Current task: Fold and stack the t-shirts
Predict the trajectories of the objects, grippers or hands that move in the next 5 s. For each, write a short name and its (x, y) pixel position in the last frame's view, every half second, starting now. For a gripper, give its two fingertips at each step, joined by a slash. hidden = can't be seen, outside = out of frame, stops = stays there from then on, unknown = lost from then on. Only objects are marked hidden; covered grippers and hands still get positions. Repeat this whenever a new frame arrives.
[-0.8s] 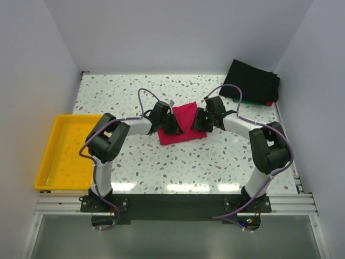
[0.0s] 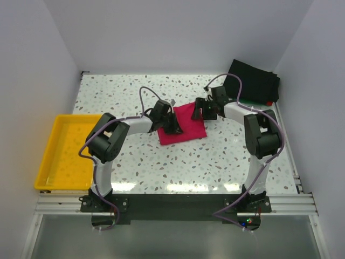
folded red t-shirt: (182, 124) (181, 125) (185, 120) (199, 103) (216, 85) (229, 76) (236, 77) (240, 79) (244, 79) stops
robot's left gripper: (183, 132)/(183, 132) (184, 130)/(184, 130) (176, 119)/(176, 119) (155, 127)/(155, 127) (152, 133)/(152, 133) (152, 136)/(152, 136) stops
robot's right gripper: (192, 118)/(203, 118) (190, 121)/(194, 121) (199, 118)/(199, 118) (212, 93)/(212, 93) (226, 68)/(226, 68) (237, 60)/(237, 60) (249, 60)/(249, 60) (258, 70)/(259, 70) (263, 76)/(265, 77) (261, 72)/(278, 77) (228, 85)/(246, 90)

